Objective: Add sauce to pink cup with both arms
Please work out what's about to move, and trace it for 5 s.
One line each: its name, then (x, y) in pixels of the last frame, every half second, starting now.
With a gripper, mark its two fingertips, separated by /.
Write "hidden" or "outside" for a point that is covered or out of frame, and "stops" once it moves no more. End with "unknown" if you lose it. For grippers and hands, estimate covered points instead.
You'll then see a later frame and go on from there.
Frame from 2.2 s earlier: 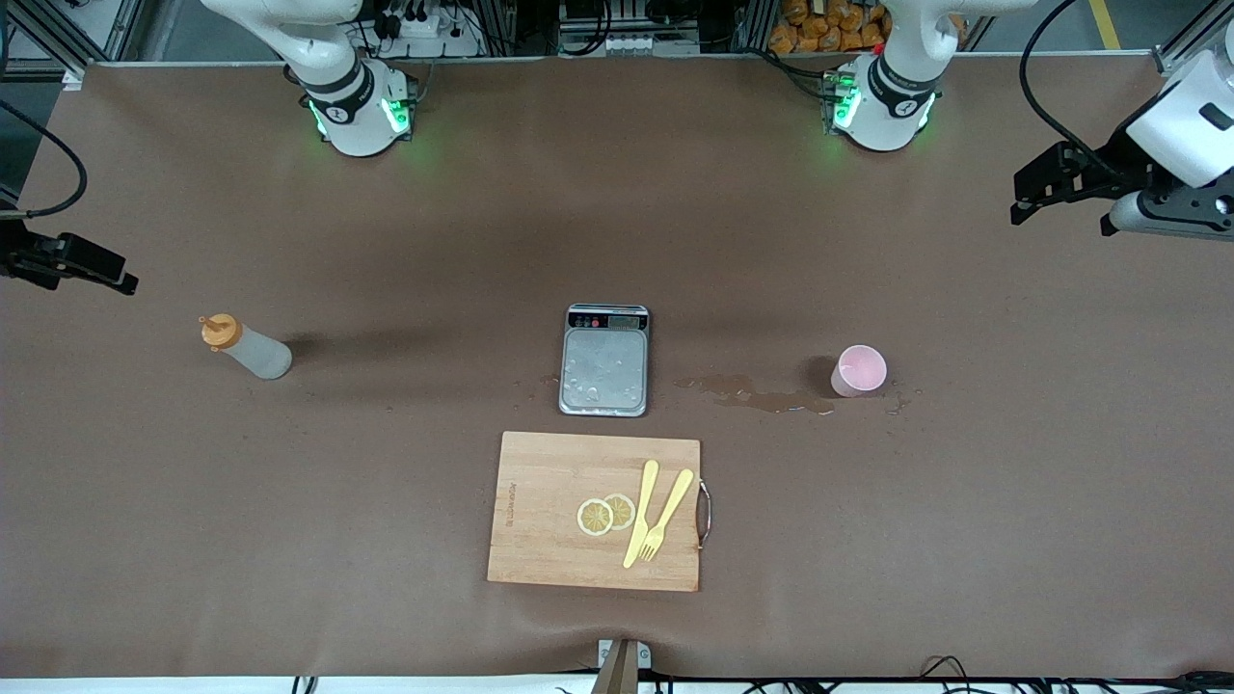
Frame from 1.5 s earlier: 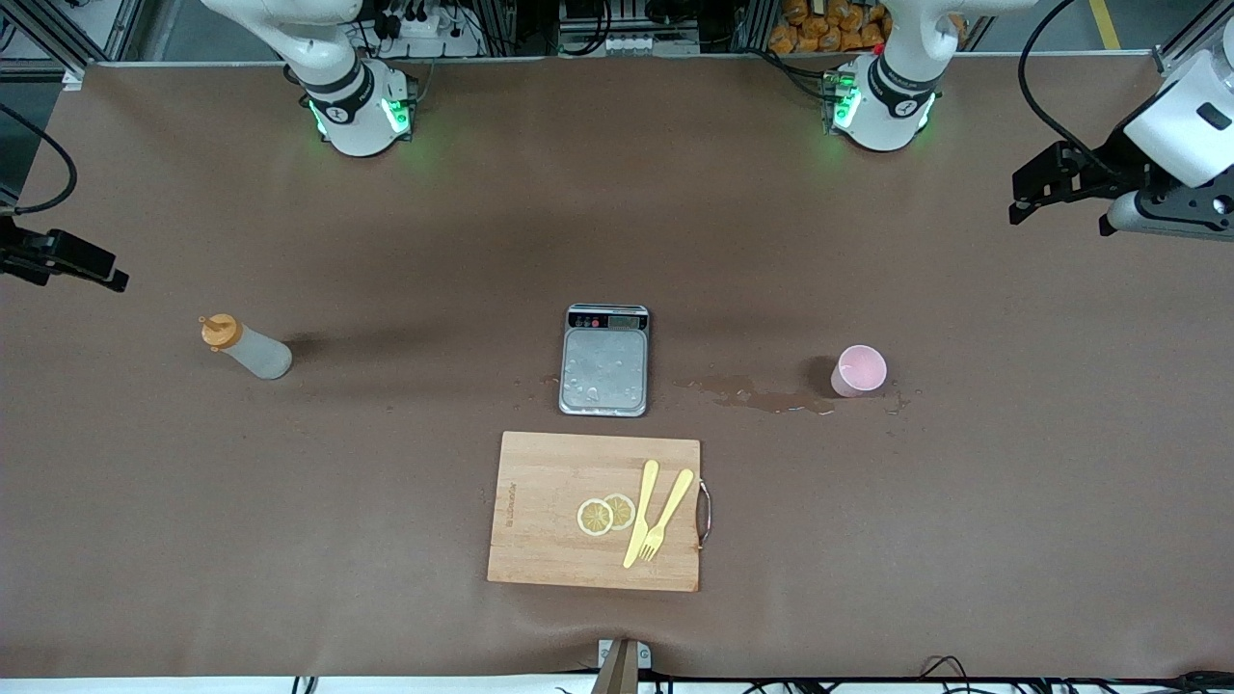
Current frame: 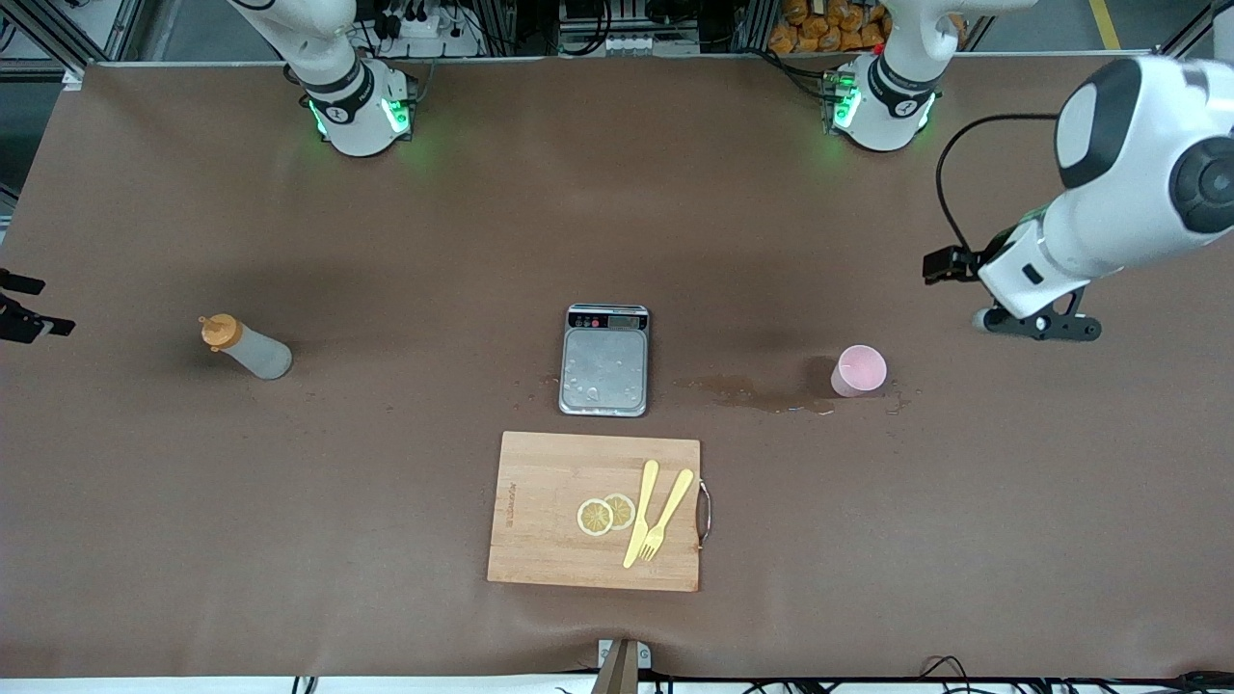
sauce bottle with orange cap: (247, 347) (247, 347) (247, 347) (247, 347) (247, 347) (249, 349) (253, 351) (255, 357) (261, 371) (261, 380) (261, 389)
pink cup: (858, 370) (858, 370) (858, 370) (858, 370) (858, 370) (858, 370) (855, 370) (851, 367) (847, 360) (760, 351) (667, 342)
robot's left gripper: (930, 279)/(994, 285) (911, 327)/(968, 331) (881, 350)/(933, 354) (876, 352)/(928, 356) (870, 367)/(921, 370) (860, 372)/(909, 375) (863, 374)/(882, 375) (872, 378)/(874, 378) (867, 365)/(869, 365) (779, 347)/(781, 347) (685, 337)/(686, 336)
robot's right gripper: (42, 289)/(70, 327) (99, 301)/(102, 349) (156, 320)/(150, 370) (195, 340)/(185, 390) (221, 343)/(211, 392) (238, 339)/(232, 389) (254, 335)/(250, 384) (268, 343)/(266, 371) (272, 358)/(271, 383) (270, 373)/(270, 396) (270, 378)/(272, 402)

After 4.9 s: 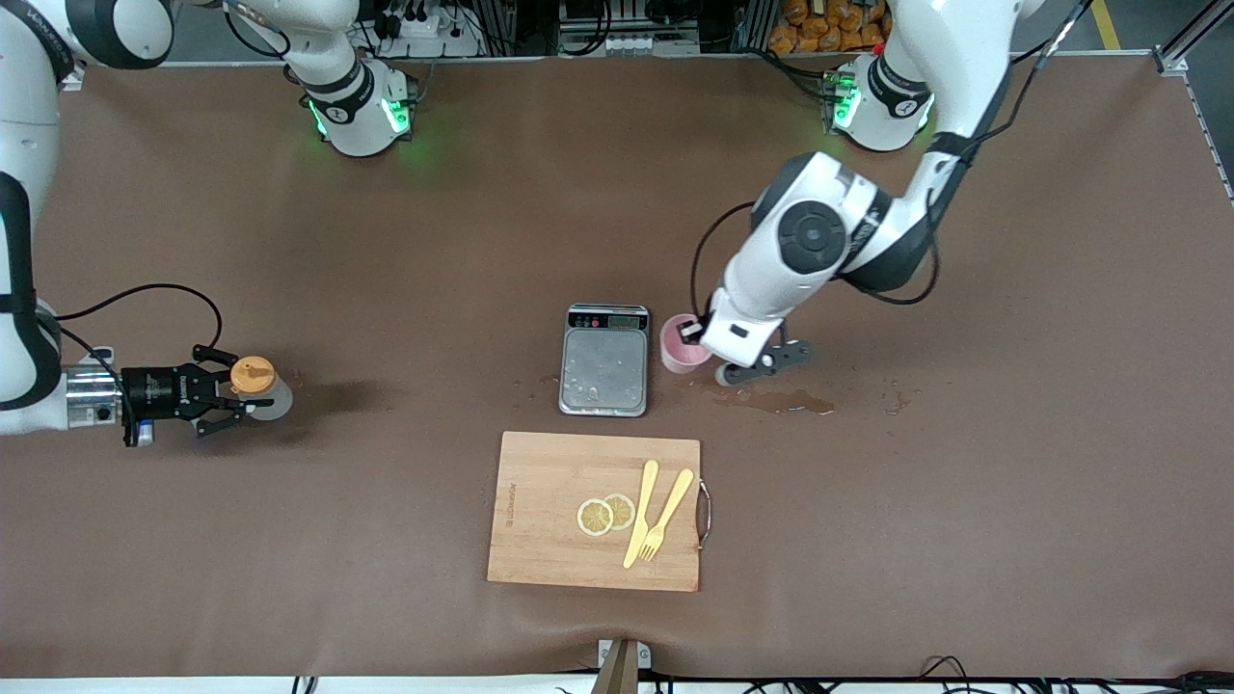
sauce bottle with orange cap: (260, 387) (286, 387) (317, 386) (348, 387) (376, 386) (422, 375) (459, 364) (482, 356) (505, 349) (500, 352) (481, 360)
pink cup: (684, 343) (628, 345) (611, 354) (602, 364) stops
robot's left gripper: (701, 339)/(703, 338) (640, 337)/(642, 336) (626, 349)/(627, 348) (617, 359)/(618, 358) (598, 368)/(628, 350) (596, 375)/(643, 349) (664, 370)/(717, 346) (783, 354)/(846, 344) (855, 325)/(921, 327) (881, 307)/(950, 309) (954, 283)/(1028, 296)
robot's right gripper: (270, 376)/(272, 400) (294, 374)/(296, 400) (304, 376)/(306, 402) (341, 377)/(342, 402) (360, 375)/(360, 401) (412, 359)/(409, 385) (436, 349)/(432, 374) (469, 333)/(464, 356) (487, 327)/(483, 349) (483, 330)/(479, 352) (460, 346)/(456, 368)

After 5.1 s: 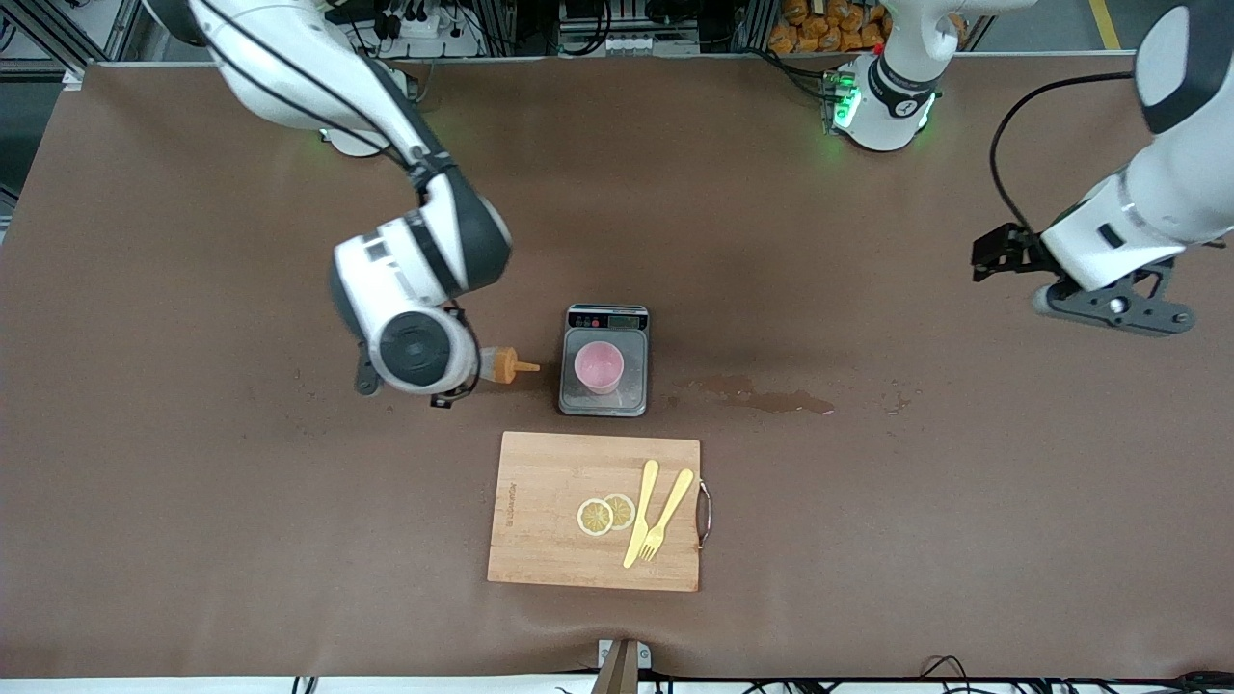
sauce bottle with orange cap: (476, 362) (381, 366) (281, 357) (236, 348) (244, 343) stops
robot's left gripper: (978, 276)/(1053, 290) (1003, 247)/(1081, 261) (1022, 238)/(1102, 250) (1015, 231)/(1098, 242) (1015, 226)/(1097, 237) (1021, 227)/(1104, 237) stops
robot's right gripper: (454, 348)/(451, 370) (382, 352)/(383, 376) (267, 341)/(274, 366) (242, 337)/(249, 358) (250, 332)/(255, 351) (257, 325)/(263, 345) (243, 319)/(255, 362) (174, 321)/(190, 364) (109, 325)/(134, 368) (90, 313)/(125, 354) (97, 292)/(152, 325)

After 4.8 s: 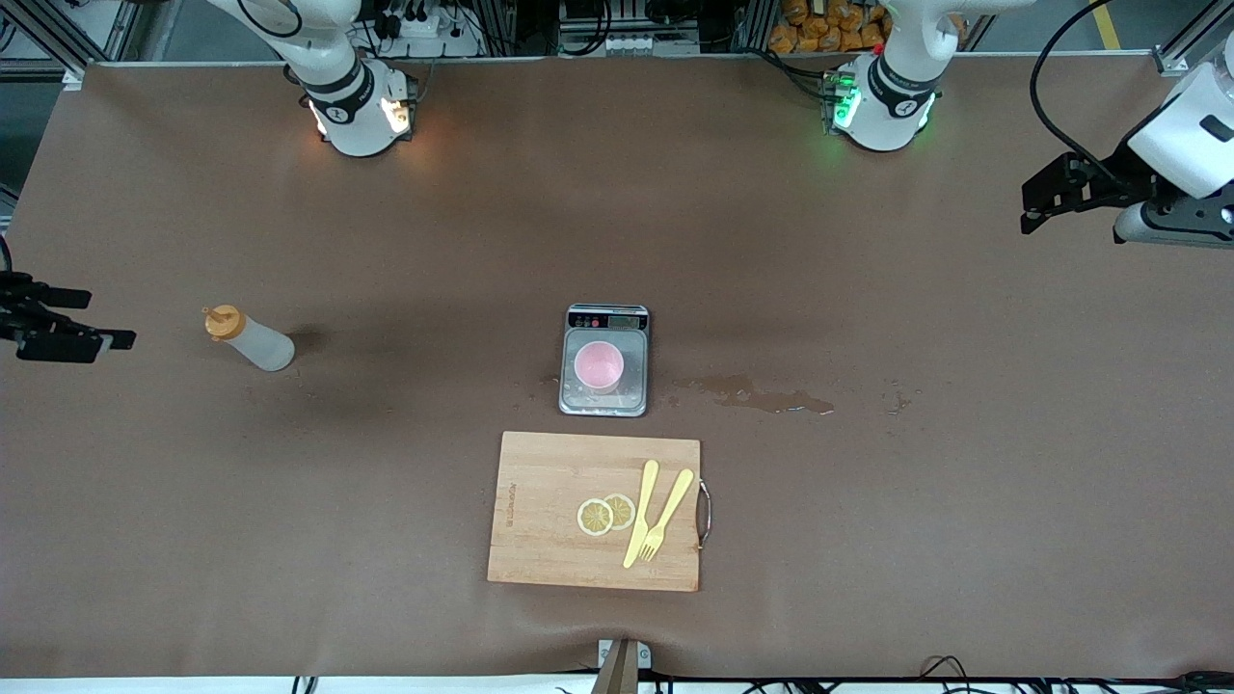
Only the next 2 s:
robot's right gripper: (92, 301)/(133, 338) (102, 271)/(171, 293) (87, 257)/(160, 268) (69, 262)/(151, 269) (58, 277)/(142, 281)

